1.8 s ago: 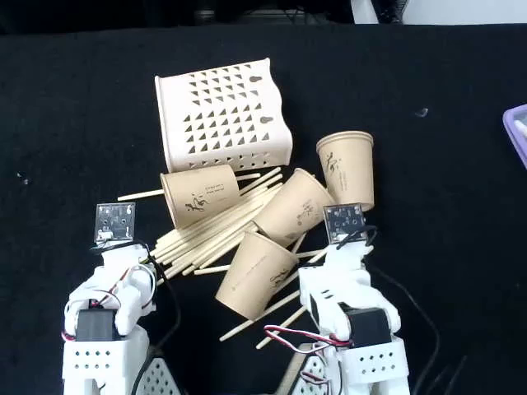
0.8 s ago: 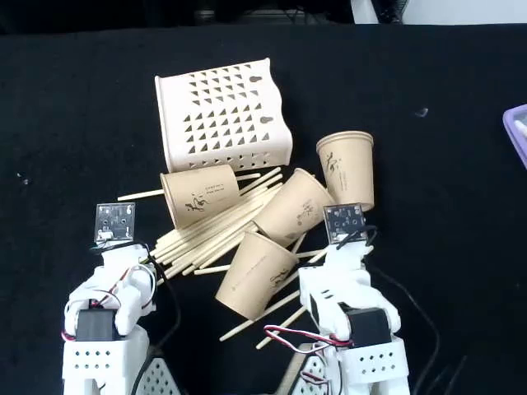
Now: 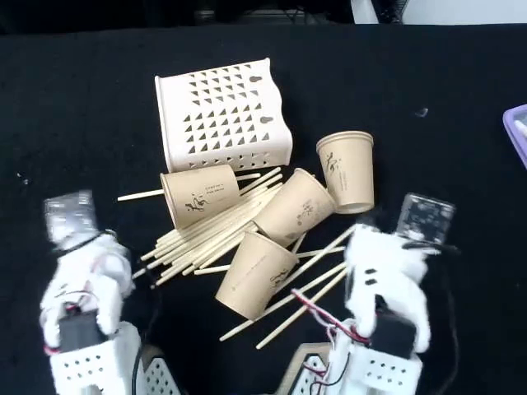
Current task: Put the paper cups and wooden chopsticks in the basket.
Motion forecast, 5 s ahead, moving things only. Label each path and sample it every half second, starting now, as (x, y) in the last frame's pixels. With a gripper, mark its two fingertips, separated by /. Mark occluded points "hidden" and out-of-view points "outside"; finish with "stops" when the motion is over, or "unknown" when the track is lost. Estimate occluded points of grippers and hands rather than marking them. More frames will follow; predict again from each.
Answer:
beige perforated plastic basket: (223, 117) (223, 117) (223, 117) (223, 117) (223, 117) (211, 119) (205, 122) (209, 123) (212, 123) (194, 113) (144, 104)
left gripper: (100, 255)/(93, 257) (3, 183)/(0, 189) (58, 167)/(52, 168) (113, 151)/(103, 146) (156, 134)/(134, 132) (153, 128)/(136, 132) (136, 121)/(127, 125) (127, 116)/(119, 119) (143, 118)/(128, 121) (138, 118)/(125, 124) (102, 132)/(94, 136)
right gripper: (372, 212)/(380, 216) (489, 179)/(499, 182) (433, 177)/(444, 179) (378, 175)/(388, 177) (357, 194)/(368, 195) (355, 200)/(366, 202) stops

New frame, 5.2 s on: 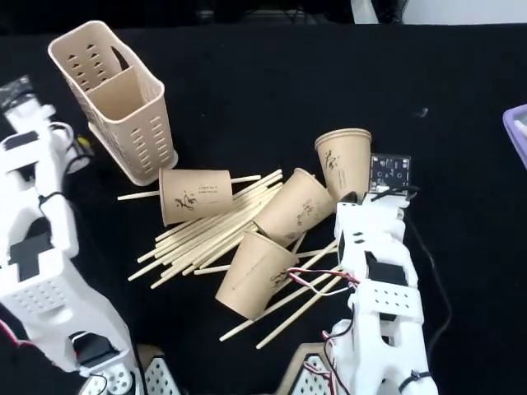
beige perforated plastic basket: (118, 103) (120, 104) (122, 105) (128, 107) (162, 107) (158, 112) (157, 113) (173, 119) (171, 106) (169, 108) (197, 122)
brown paper cup: (195, 196) (195, 196) (195, 196) (195, 196) (197, 204) (196, 204) (196, 205) (197, 210) (194, 205) stops
wooden chopstick: (189, 187) (189, 187) (189, 187) (189, 187) (188, 192) (187, 200) stops
left gripper: (89, 143)/(81, 146) (108, 130)/(94, 139) (127, 117)/(107, 133) (147, 109)/(110, 140) (144, 116)/(131, 122) (146, 105)/(124, 116) (148, 122)/(124, 135) (138, 117)/(126, 123) (135, 102)/(126, 107) (131, 104)/(123, 109) (154, 113)/(142, 115)

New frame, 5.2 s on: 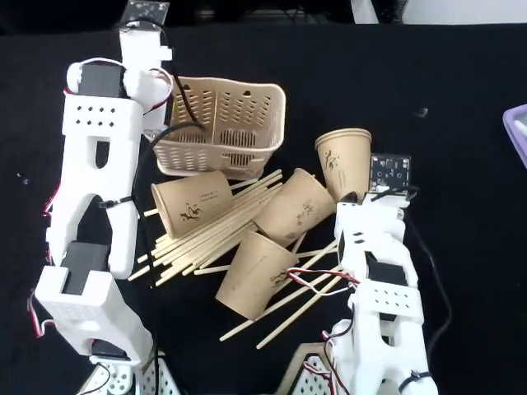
brown paper cup: (193, 203) (194, 206) (194, 207) (194, 207) (194, 207) (200, 207) (214, 207) (222, 207) (222, 207) (225, 205) (238, 199)
left gripper: (170, 114)/(156, 115) (180, 98)/(152, 105) (150, 72)/(126, 69) (115, 97)/(100, 87) (119, 181)/(109, 178) (152, 212)/(140, 216) (156, 206)/(145, 209) (151, 201)/(144, 204) (132, 197)/(132, 201) (117, 193)/(123, 198) (117, 193)/(123, 198)
right gripper: (355, 201)/(366, 202) (355, 201)/(366, 202) (355, 201)/(366, 202) (355, 201)/(366, 202) (355, 201)/(366, 202) (355, 200)/(366, 202) (357, 199)/(368, 201) (333, 199)/(353, 194) (272, 202)/(312, 177) (225, 205)/(277, 167) (227, 212)/(273, 177)

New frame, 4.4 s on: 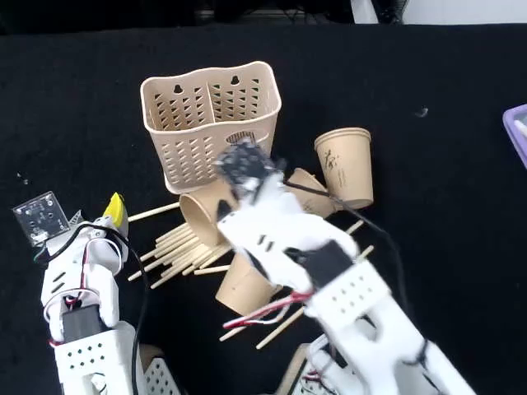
brown paper cup: (222, 207) (236, 200) (249, 194) (254, 191) (254, 191) (253, 191) (253, 191) (253, 191) (254, 191) (265, 184) (265, 184)
right gripper: (224, 204)/(278, 165) (227, 210)/(274, 175) (229, 216)/(270, 185) (235, 215)/(269, 189) (242, 208)/(269, 189) (241, 206)/(265, 189) (235, 207)/(256, 191) (237, 209)/(255, 194) (243, 208)/(258, 197) (260, 199)/(273, 190) (249, 199)/(267, 188)

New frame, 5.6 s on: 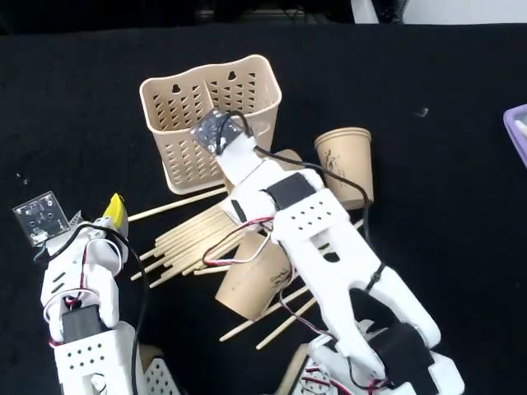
brown paper cup: (265, 184) (265, 184) (265, 184) (268, 184) (272, 185) (258, 193) (235, 205) (231, 205) (225, 209) (223, 211) (221, 211)
right gripper: (244, 211)/(263, 196) (256, 207)/(274, 192) (255, 208)/(272, 192) (262, 203)/(275, 191) (275, 191)/(284, 184) (275, 178)/(282, 173) (260, 200)/(268, 195) (253, 200)/(261, 196) (247, 202)/(254, 197) stops

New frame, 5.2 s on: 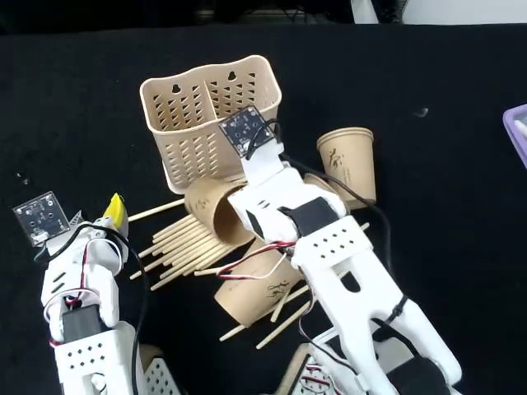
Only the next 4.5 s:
brown paper cup: (221, 211) (198, 218) (198, 215) (191, 216) (185, 219) (183, 224) (191, 226) (212, 226) (230, 225) (233, 213)
right gripper: (242, 199)/(250, 194) (226, 204)/(235, 197) (219, 215)/(231, 205) (217, 220)/(234, 205) (214, 220)/(236, 203) (207, 223)/(232, 202) (202, 235)/(230, 208) (212, 241)/(237, 212) (221, 245)/(243, 215) (220, 234)/(241, 205)

